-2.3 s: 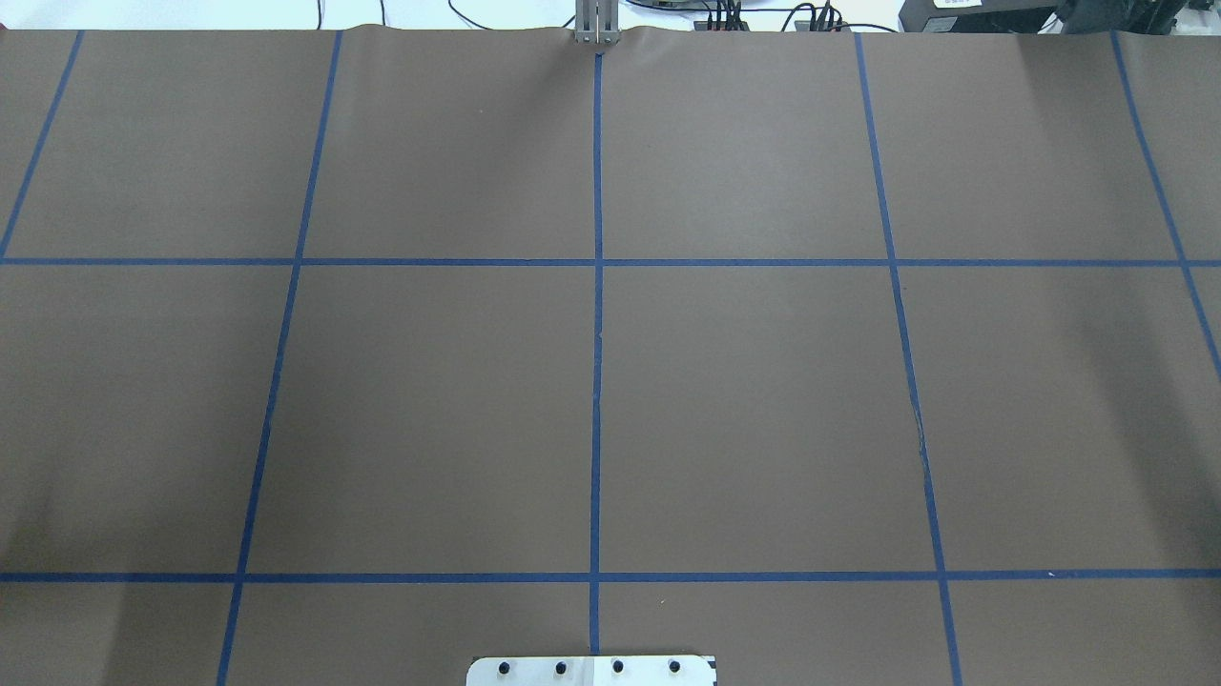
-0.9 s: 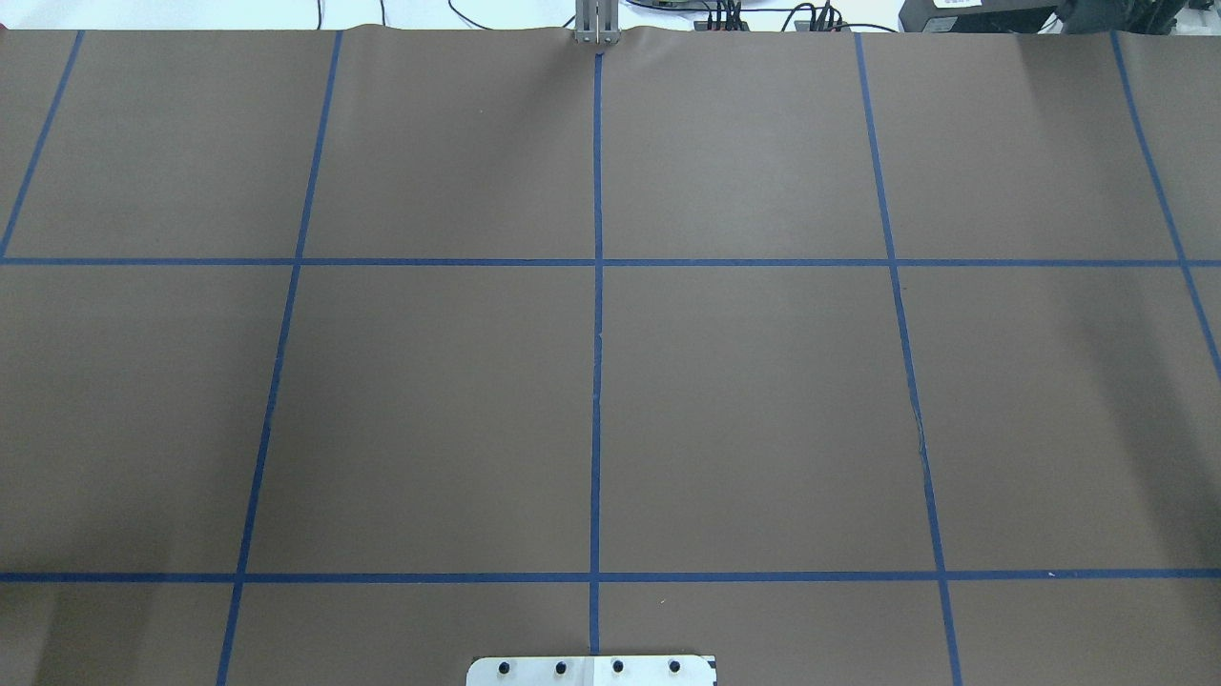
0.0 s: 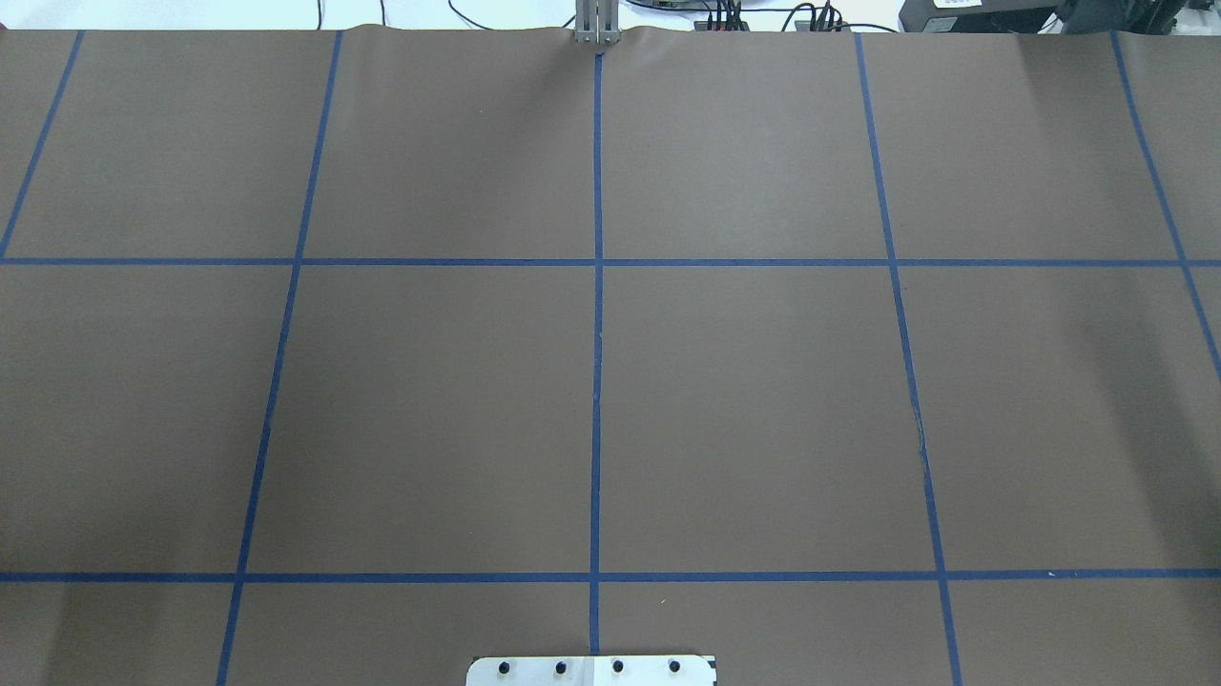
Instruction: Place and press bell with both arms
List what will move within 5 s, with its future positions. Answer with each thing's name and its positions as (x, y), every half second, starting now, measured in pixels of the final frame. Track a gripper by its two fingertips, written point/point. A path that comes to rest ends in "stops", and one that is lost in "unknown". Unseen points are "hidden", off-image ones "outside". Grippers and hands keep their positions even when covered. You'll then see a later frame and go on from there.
light blue call bell: hidden hidden hidden hidden hidden hidden hidden (411, 196) (491, 229) (570, 263) (605, 277)
robot's left gripper: outside outside outside outside outside/(59, 220) (128, 162)/(192, 156) (303, 158)/(359, 158) (463, 200)/(513, 203) (538, 231)/(586, 236) (570, 253)/(617, 259) (584, 254)/(630, 260)
robot's right gripper: outside outside outside outside outside outside outside outside (1162, 187)/outside (1000, 168)/(1076, 170) (953, 169)/(1028, 173)

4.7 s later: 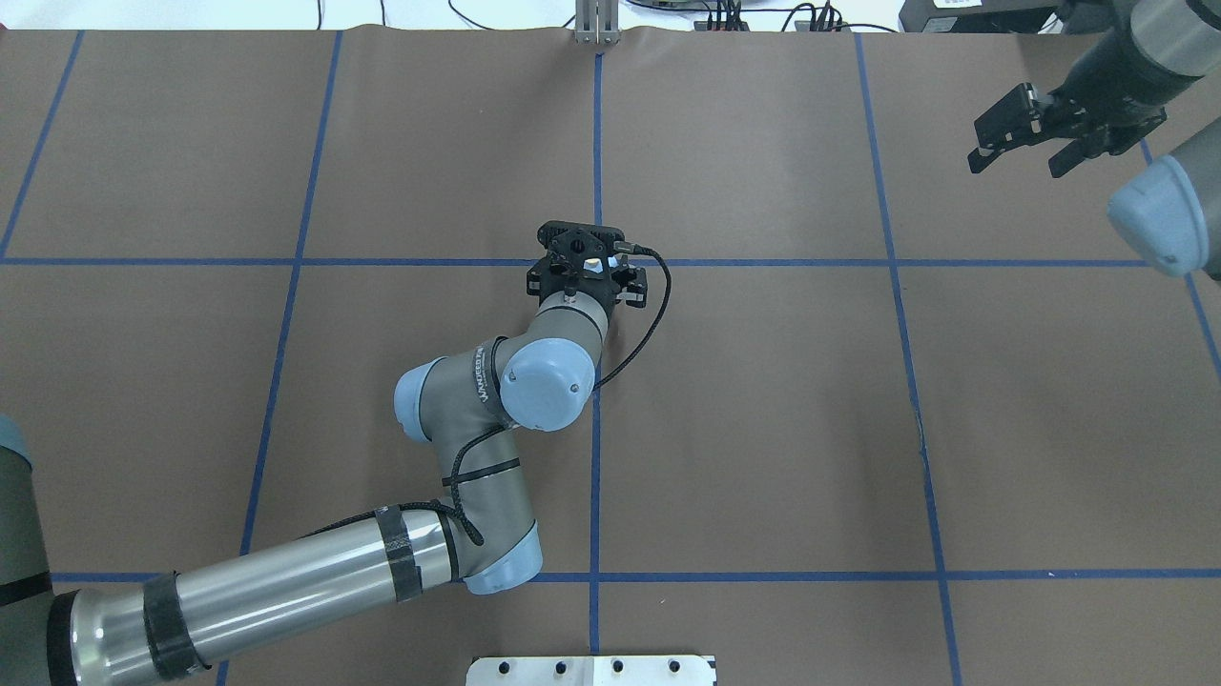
robot's left gripper: (575, 255)/(621, 260) (587, 254)/(633, 260) (581, 248)/(644, 256) (579, 197)/(646, 206) (484, 151)/(551, 158) (330, 158)/(397, 168) (229, 175)/(296, 183) (201, 171)/(268, 177) (196, 163)/(265, 169) stops
robot's right gripper: (973, 169)/(1047, 173) (950, 169)/(1023, 172) (946, 168)/(1013, 172) (916, 177)/(932, 180) (847, 197)/(847, 197) (733, 220)/(733, 220) (637, 228)/(637, 228) (608, 245)/(608, 245) (609, 258)/(609, 258) (616, 265)/(616, 265) (615, 268)/(615, 268)

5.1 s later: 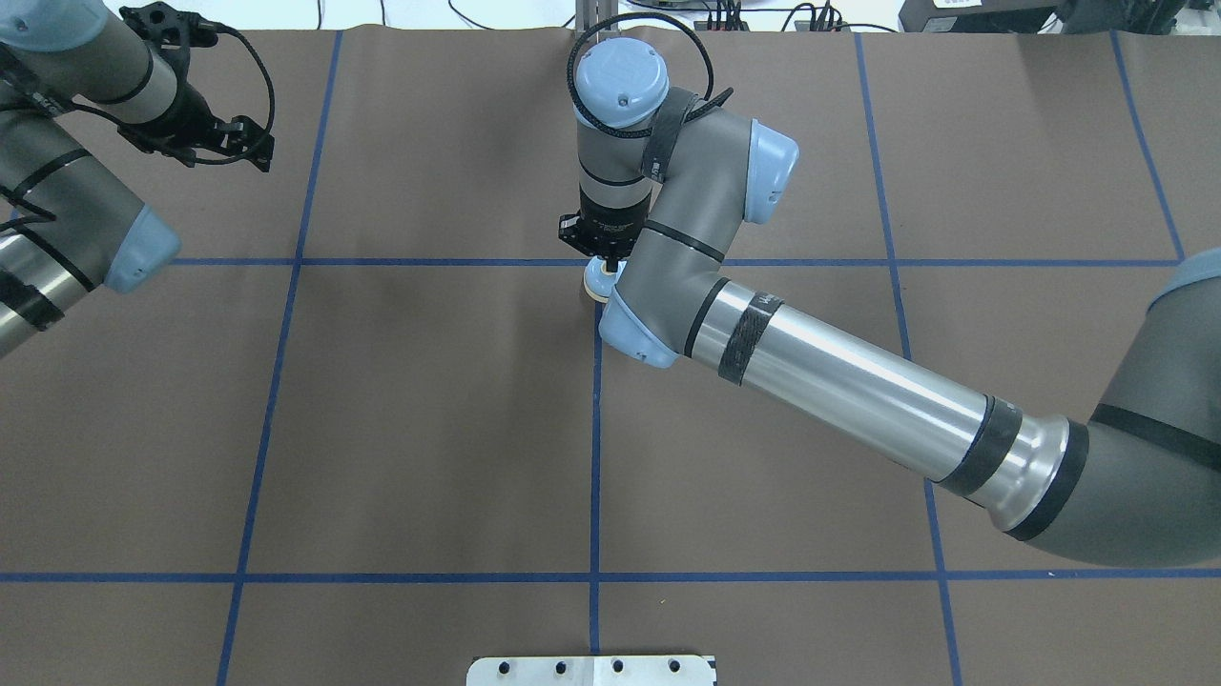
robot's left gripper: (196, 161)/(265, 167) (188, 161)/(257, 166) (108, 170)/(179, 180) outside/(20, 221) outside outside outside outside outside stops
robot's right gripper: (614, 266)/(614, 266) (617, 242)/(618, 242) (731, 234)/(769, 238) (911, 242)/(987, 233) (1147, 268)/outside outside outside outside outside outside outside

